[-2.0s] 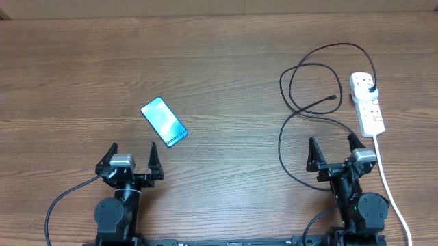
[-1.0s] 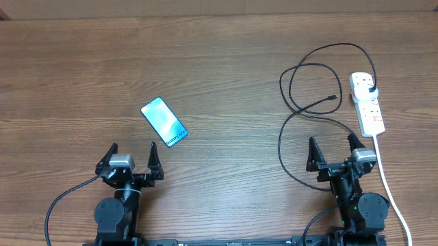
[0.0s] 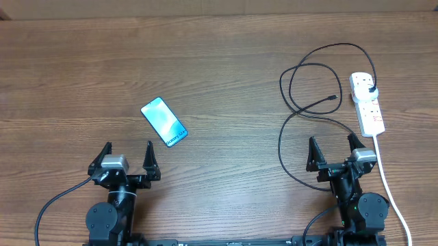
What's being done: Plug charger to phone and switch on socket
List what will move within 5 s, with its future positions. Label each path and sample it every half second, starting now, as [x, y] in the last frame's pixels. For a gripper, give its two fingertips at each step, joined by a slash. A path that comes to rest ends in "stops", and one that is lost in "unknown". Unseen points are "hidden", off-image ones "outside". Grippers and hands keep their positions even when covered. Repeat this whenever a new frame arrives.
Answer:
robot's left gripper: [110, 144]/[149, 142] [110, 139]/[148, 137] [111, 122]/[150, 121] [119, 109]/[157, 109] [148, 111]/[183, 115] [157, 121]/[188, 117] [159, 102]/[195, 96] [163, 110]/[198, 101] [158, 118]/[191, 106] [138, 121]/[169, 103] [140, 124]/[169, 105]

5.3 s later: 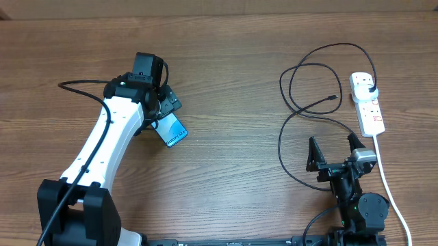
robot's left gripper: [140, 124]/[169, 105] [141, 125]/[166, 104] [154, 131]/[177, 111] [156, 129]/[175, 113] [157, 131]/[180, 120] [152, 125]/[180, 111] [149, 127]/[175, 111] [153, 126]/[178, 108] [154, 127]/[176, 114] [162, 126]/[188, 120] [162, 126]/[191, 119]

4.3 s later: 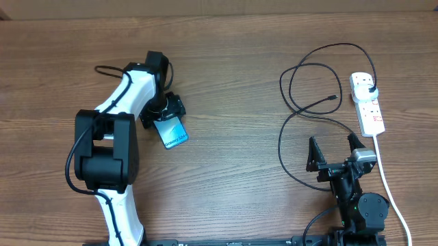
blue-screen smartphone: [168, 124] [170, 126] [173, 127] [176, 128] [176, 128] [176, 128] [177, 126] [177, 127] [177, 127] [180, 127] [183, 127]
robot's left gripper: [156, 127]/[179, 118] [162, 126]/[191, 119] [162, 130]/[191, 120] [163, 137]/[191, 124] [164, 137]/[191, 123] [164, 134]/[189, 120] [166, 131]/[187, 121] [166, 131]/[187, 121] [167, 131]/[188, 122] [169, 133]/[190, 125] [174, 131]/[196, 123]

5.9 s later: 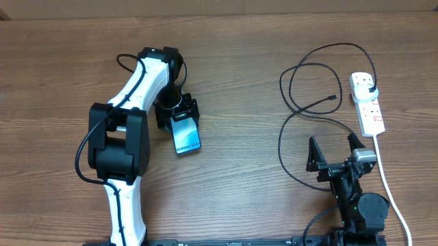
blue-screen smartphone: [184, 129] [191, 130] [198, 132] [207, 131] [217, 127] [221, 125] [223, 123] [224, 122] [224, 122] stops
robot's left gripper: [174, 132]/[196, 125] [181, 133]/[202, 125] [187, 136]/[208, 126] [203, 138]/[221, 123] [211, 133]/[227, 117] [215, 131]/[229, 114] [216, 130]/[230, 113] [218, 129]/[231, 110] stops

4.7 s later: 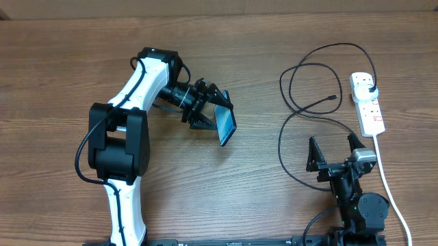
blue-screen smartphone: [225, 118] [225, 118] [225, 118] [225, 118] [226, 117] [226, 117] [227, 117] [226, 116] [225, 116] [234, 111] [240, 105]
robot's left gripper: [219, 126]/[232, 107] [219, 125]/[232, 107] [219, 125]/[232, 107] [219, 125]/[232, 107] [220, 125]/[232, 106] [220, 124]/[233, 106] [220, 124]/[233, 106] [221, 124]/[233, 105] [221, 124]/[233, 105] [218, 121]/[232, 96] [184, 91]/[199, 73]
robot's right gripper: [313, 138]/[349, 134] [313, 138]/[349, 134] [313, 138]/[349, 134] [312, 137]/[349, 132] [290, 154]/[311, 142] [295, 126]/[314, 117] [237, 124]/[254, 115] [220, 120]/[250, 121] [222, 117]/[233, 118] [229, 117]/[230, 117] [258, 100]/[258, 100]

